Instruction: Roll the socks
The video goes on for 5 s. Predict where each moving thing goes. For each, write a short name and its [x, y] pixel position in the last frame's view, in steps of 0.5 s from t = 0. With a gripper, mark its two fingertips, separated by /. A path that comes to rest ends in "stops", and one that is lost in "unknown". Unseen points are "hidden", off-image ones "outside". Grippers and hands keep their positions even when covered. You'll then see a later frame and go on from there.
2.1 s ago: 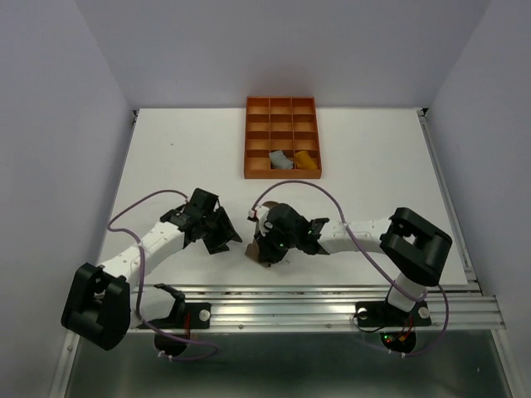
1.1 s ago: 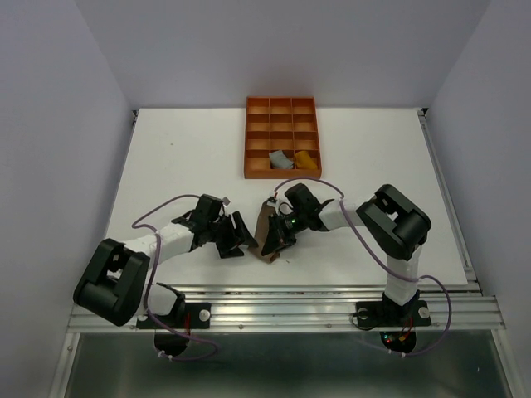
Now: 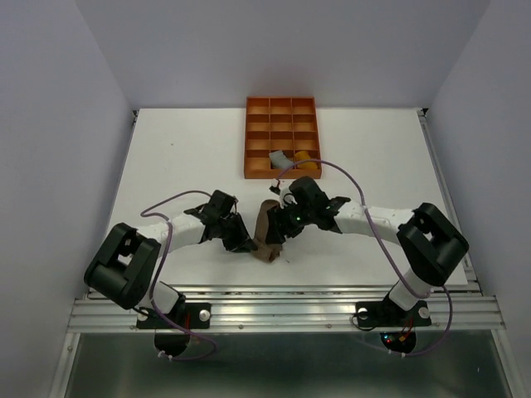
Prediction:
robot's left gripper: [254, 249]/[255, 248] [252, 256]/[253, 256] [250, 262]/[251, 262] [250, 263]/[252, 262] [245, 252]/[250, 249] [230, 236]/[237, 232] [236, 242]/[242, 238] [236, 242]/[245, 237] [240, 248]/[250, 243] [252, 243]/[252, 243] [252, 242]/[252, 242]
robot's right gripper: [265, 242]/[276, 235] [256, 267]/[264, 249] [257, 279]/[263, 259] [261, 267]/[262, 264] [261, 264]/[263, 261] [259, 260]/[260, 258] [254, 254]/[255, 253] [259, 249]/[261, 249] [260, 248]/[261, 248] [261, 248]/[263, 248] [258, 238]/[269, 232]

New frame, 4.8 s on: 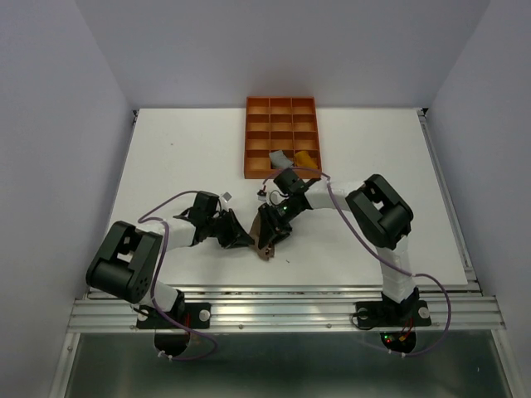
robot's left gripper: [253, 242]/[253, 242] [253, 243]/[253, 243] [252, 248]/[252, 248] [249, 249]/[249, 249] [250, 248]/[250, 248] [249, 247]/[250, 246] [239, 236]/[247, 232] [232, 243]/[240, 239] [232, 245]/[241, 240] [233, 241]/[245, 234] [238, 242]/[247, 236]
robot's right gripper: [259, 246]/[266, 247] [261, 238]/[271, 227] [253, 257]/[260, 237] [256, 269]/[261, 249] [259, 266]/[263, 249] [261, 253]/[262, 251] [259, 261]/[260, 258] [257, 249]/[258, 247] [253, 247]/[254, 246] stops

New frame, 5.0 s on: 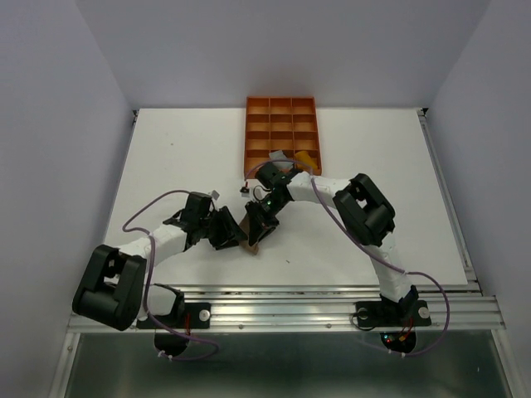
brown sock: [254, 231] [254, 230] [254, 228] [252, 229] [251, 229] [249, 227] [247, 227] [245, 229] [244, 232] [243, 236] [245, 236]
robot's left gripper: [238, 242]/[247, 236] [246, 236]/[246, 236] [247, 235]/[247, 235] [243, 239]/[243, 239] [243, 240]/[243, 240] [245, 238]/[246, 238] [245, 237]/[246, 237] [230, 240]/[239, 234] [238, 221]/[241, 219] [242, 225]/[243, 224] [249, 223]/[249, 223]
robot's right gripper: [250, 245]/[252, 245] [249, 242]/[255, 241] [253, 235]/[261, 225] [245, 251]/[249, 235] [247, 256]/[251, 240] [249, 247]/[253, 236] [252, 237]/[252, 237] [255, 246]/[255, 246] [255, 251]/[255, 251] [254, 254]/[254, 254] [251, 258]/[251, 258]

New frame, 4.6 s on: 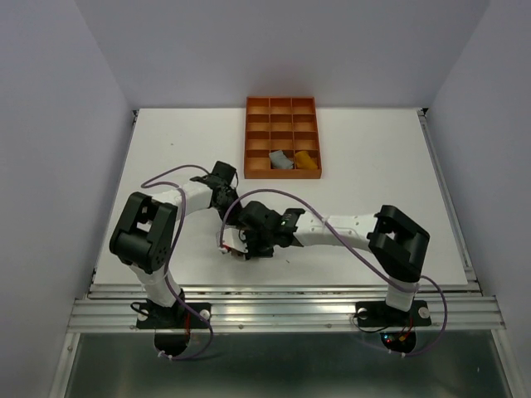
robot's left gripper: [246, 224]/[246, 224] [250, 223]/[250, 223] [250, 221]/[250, 221] [245, 218]/[245, 218] [243, 217]/[244, 217] [242, 222]/[244, 220] [230, 219]/[242, 213] [216, 244]/[232, 234] [223, 248]/[237, 236] [233, 236]/[234, 235] [238, 230]/[238, 230]
robot's right gripper: [252, 256]/[252, 256] [253, 256]/[253, 256] [253, 251]/[253, 251] [246, 242]/[246, 242] [243, 240]/[243, 240] [246, 242]/[246, 242] [245, 241]/[245, 241] [245, 241]/[245, 241] [244, 242]/[244, 242] [244, 242]/[244, 242] [247, 236]/[254, 229]

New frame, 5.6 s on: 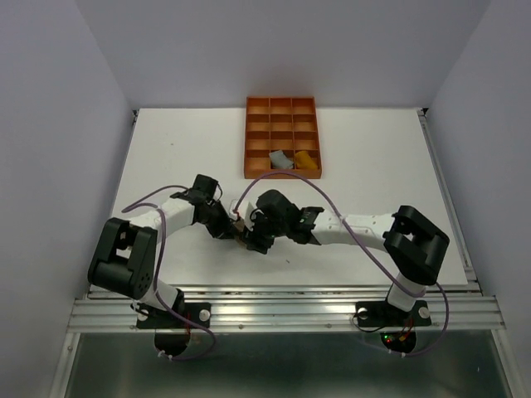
brown sock: [244, 231] [241, 236] [237, 240] [238, 239] [241, 235] [243, 231] [246, 230] [248, 230] [251, 229] [251, 229] [246, 233]
robot's left gripper: [239, 236]/[239, 235] [234, 243]/[235, 243] [233, 246]/[234, 246] [233, 247]/[235, 246] [217, 230]/[229, 223] [214, 231]/[226, 222] [226, 233]/[240, 223] [231, 236]/[244, 226] [243, 229]/[244, 228] [244, 227]/[244, 227] [240, 234]/[241, 233]
robot's right gripper: [247, 246]/[250, 232] [240, 250]/[242, 235] [238, 259]/[240, 244] [240, 248]/[241, 245] [242, 243]/[244, 241] [246, 238]/[248, 237] [253, 234]/[255, 234] [253, 234]/[255, 234] [252, 233]/[256, 233] [257, 226]/[266, 221] [245, 239]/[252, 226]

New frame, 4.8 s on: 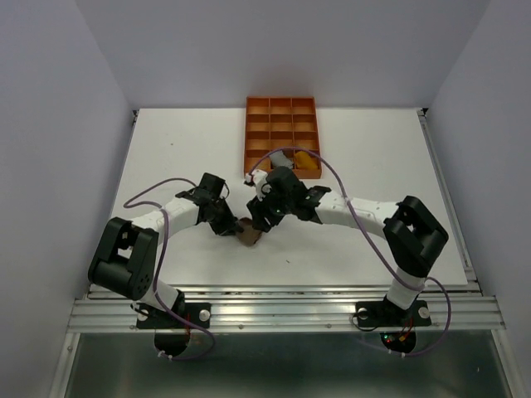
brown sock: [248, 231] [241, 235] [239, 236] [238, 235] [243, 232] [241, 234] [240, 234] [240, 233] [242, 232] [244, 231] [254, 227]
robot's left gripper: [239, 232]/[240, 232] [239, 236]/[241, 235] [239, 239]/[241, 238] [240, 239]/[241, 238] [233, 232]/[243, 225] [228, 223]/[240, 215] [216, 224]/[227, 216] [215, 223]/[227, 213] [225, 237]/[238, 225] [236, 231]/[241, 227] [247, 226]/[250, 223]
robot's right gripper: [253, 226]/[262, 216] [242, 246]/[249, 231] [243, 250]/[249, 235] [245, 245]/[247, 240] [244, 240]/[247, 236] [242, 239]/[244, 236] [239, 239]/[242, 236] [242, 236]/[244, 235] [243, 235]/[245, 235] [244, 235]/[246, 235] [251, 233]/[259, 229]

